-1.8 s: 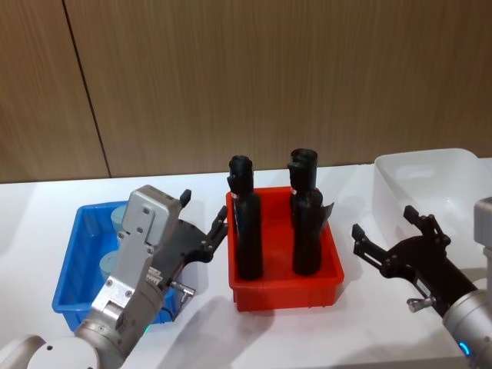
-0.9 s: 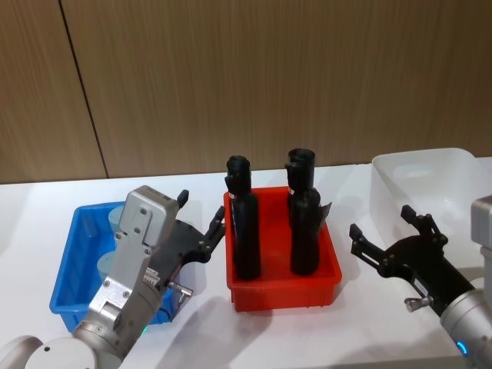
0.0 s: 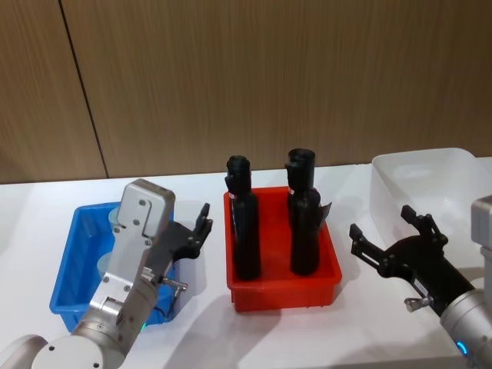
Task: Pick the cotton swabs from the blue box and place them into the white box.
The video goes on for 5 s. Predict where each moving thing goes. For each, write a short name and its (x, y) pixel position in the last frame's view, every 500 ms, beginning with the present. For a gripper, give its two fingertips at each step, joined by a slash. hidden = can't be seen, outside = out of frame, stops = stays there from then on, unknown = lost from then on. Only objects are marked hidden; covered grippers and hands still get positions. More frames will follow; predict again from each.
cotton swab jar with blue lid: (118, 274) hidden (118, 274) (118, 274) (118, 274) (118, 274) (118, 274) (118, 274) (116, 269) (127, 229) (161, 203)
robot's left gripper: (172, 200)/(206, 212) (135, 207)/(179, 219) (104, 223)/(159, 232) (93, 237)/(145, 242) (91, 241)/(140, 243) (90, 246)/(136, 248) (92, 255)/(136, 256) (96, 264)/(135, 265) (103, 259)/(132, 262) (111, 219)/(141, 225) (146, 188)/(177, 198)

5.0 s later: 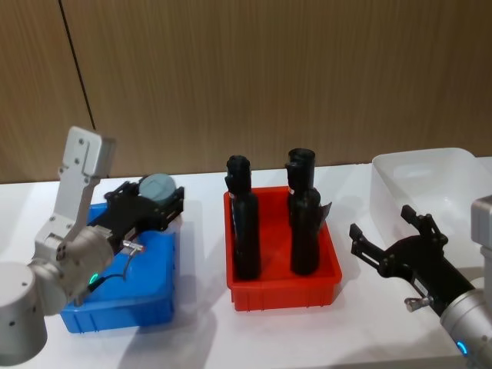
cotton swab jar with blue lid: (161, 203) (193, 201) (224, 200) (239, 199) (242, 200) stops
robot's left gripper: (146, 188)/(177, 198) (185, 181)/(213, 191) (218, 180)/(244, 192) (230, 180)/(256, 192) (233, 180)/(259, 192) stops
robot's right gripper: (353, 227)/(403, 209) (353, 227)/(403, 209) (353, 227)/(403, 209) (353, 227)/(403, 209) (353, 227)/(403, 209) (352, 227)/(402, 209) (336, 229)/(383, 209) (310, 235)/(354, 212) (292, 228)/(331, 208) (274, 225)/(310, 206) (254, 230)/(289, 209)

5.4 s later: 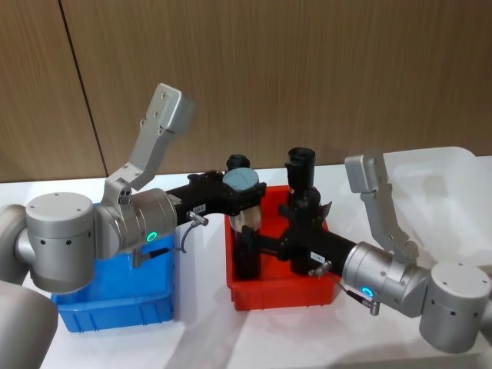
cotton swab jar with blue lid: (243, 200) (243, 200) (245, 200) (245, 200) (246, 200) (246, 200) (247, 200) (257, 198) (268, 197) (271, 188) (284, 174)
robot's right gripper: (245, 229)/(279, 207) (237, 225)/(272, 203) (231, 222)/(266, 201) (229, 219)/(256, 202) (229, 219)/(251, 204) (228, 219)/(250, 204) (232, 218)/(254, 203) (250, 217)/(272, 204) (256, 214)/(279, 201) (256, 203)/(279, 191) (267, 192)/(290, 181)

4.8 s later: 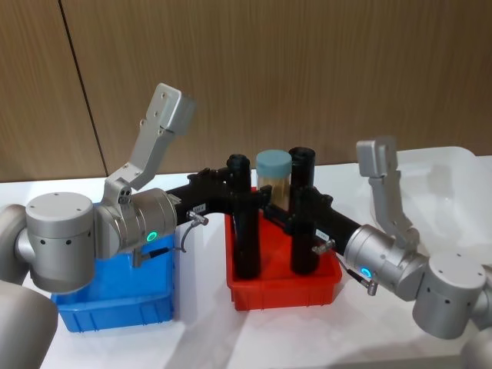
cotton swab jar with blue lid: (274, 181) (299, 164) (337, 148) (391, 147) (406, 159) (422, 171) (437, 183) (424, 201) (414, 216) stops
robot's right gripper: (261, 197)/(284, 186) (284, 181)/(308, 171) (318, 165)/(343, 156) (371, 161)/(397, 155) (408, 166)/(435, 162) (422, 178)/(448, 175) (423, 193)/(448, 189) (416, 200)/(455, 195) (417, 198)/(457, 193) (421, 173)/(462, 166) (422, 146)/(467, 139)

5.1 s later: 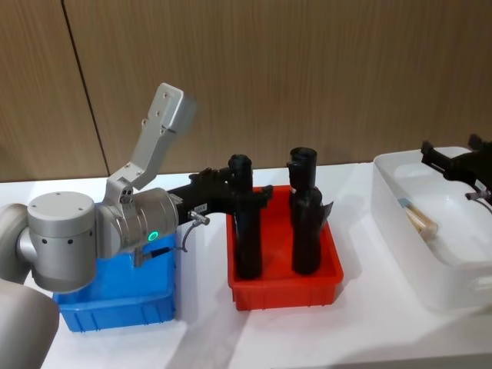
robot's left gripper: (228, 177)/(267, 196) (228, 177)/(267, 196) (217, 181)/(257, 202) (197, 189)/(241, 211) (180, 195)/(229, 218) stops
robot's right gripper: (423, 144)/(469, 137) (430, 139)/(477, 133) (414, 157)/(461, 149) (381, 194)/(429, 180) (356, 224)/(405, 207) (354, 227)/(403, 209) (353, 227)/(403, 209) (351, 226)/(400, 208) (341, 222)/(385, 201) (329, 222)/(367, 199) (318, 229)/(351, 205)

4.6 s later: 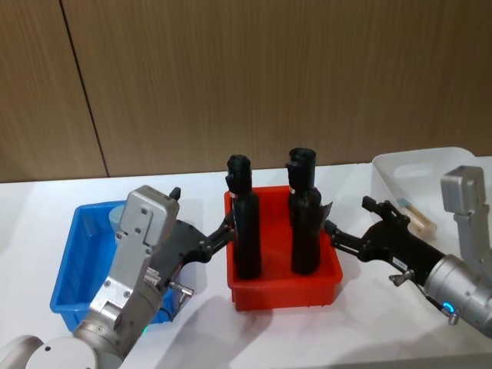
black folded umbrella: (307, 231) (307, 231) (307, 231) (307, 231) (307, 231) (307, 231) (308, 226) (314, 206) (324, 168) (367, 126) (411, 115)
robot's right gripper: (327, 223)/(364, 200) (317, 230)/(349, 206) (307, 230)/(337, 207) (301, 224)/(331, 202) (297, 221)/(327, 199) (292, 220)/(323, 197) (295, 213)/(315, 199) (297, 196)/(313, 184) (315, 154)/(333, 143) (359, 110)/(380, 101) (401, 97)/(425, 89)

